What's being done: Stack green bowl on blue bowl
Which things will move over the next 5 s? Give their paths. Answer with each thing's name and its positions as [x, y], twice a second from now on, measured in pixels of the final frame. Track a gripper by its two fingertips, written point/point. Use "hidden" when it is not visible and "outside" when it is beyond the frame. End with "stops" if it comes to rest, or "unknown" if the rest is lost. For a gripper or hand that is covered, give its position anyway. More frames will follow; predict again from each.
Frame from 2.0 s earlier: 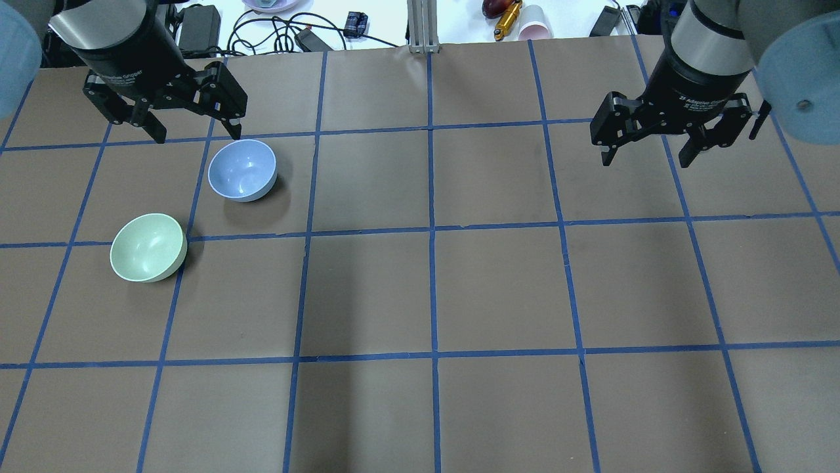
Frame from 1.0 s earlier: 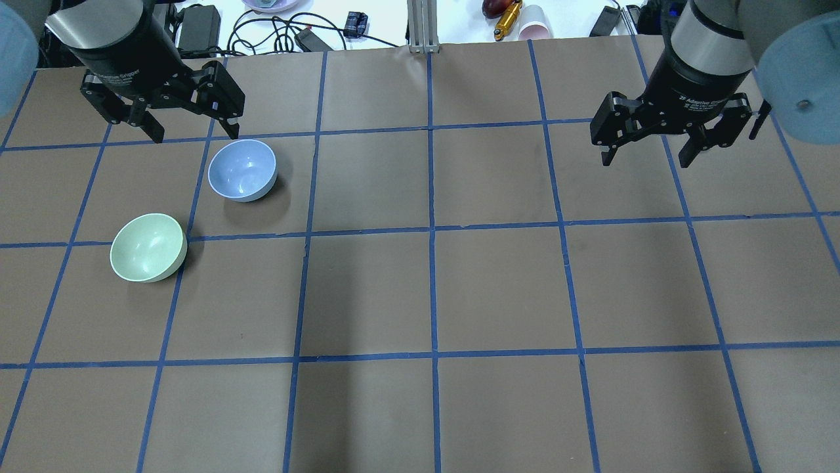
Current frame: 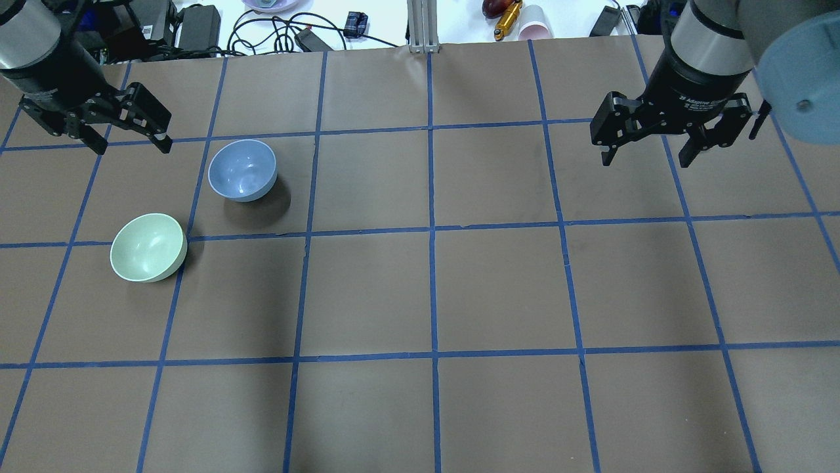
robot's left gripper: [107, 150]/[167, 148] [90, 182]/[142, 181] [74, 216]/[121, 214] [80, 239]/[123, 236] [95, 249]/[136, 246] [105, 255]/[144, 253] [111, 259]/[149, 257] [117, 258]/[153, 256] [129, 260]/[147, 259] [134, 260]/[142, 260] [118, 258]/[124, 258]

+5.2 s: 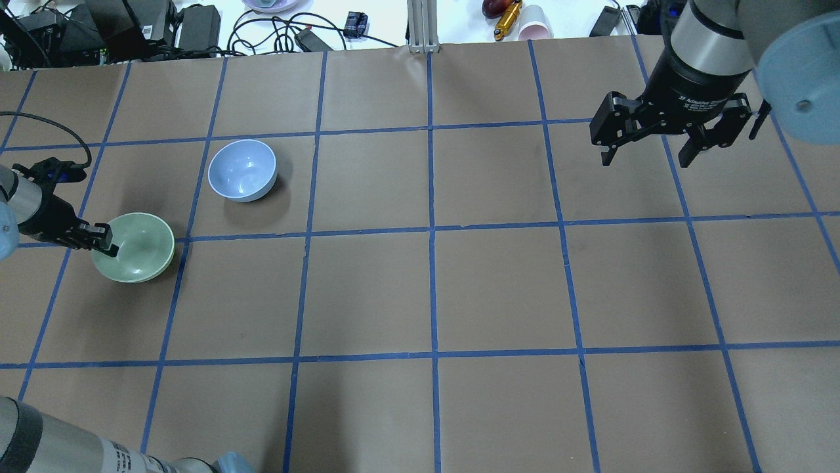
green bowl: [133, 247] [121, 215] [113, 184] [147, 165] [184, 154] [212, 144] [226, 145] [233, 153] [238, 161] stops
robot's left gripper: [112, 254]/[117, 254] [100, 228]/[103, 227] [94, 194]/[97, 193] [132, 177]/[135, 176] [175, 165]/[178, 164] [196, 159]/[199, 157] [207, 158]/[210, 157] [210, 161]/[213, 160] [204, 167]/[219, 159] [196, 164]/[218, 153] [182, 154]/[214, 144]

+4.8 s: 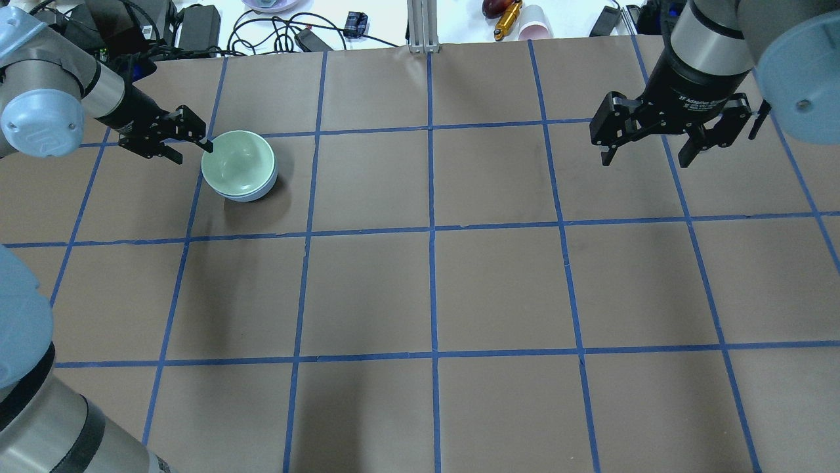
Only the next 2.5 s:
robot's left gripper: [184, 160]/[211, 149] [179, 150]/[219, 140] [167, 143]/[222, 134] [159, 139]/[223, 133] [164, 138]/[233, 137] [174, 137]/[242, 136]

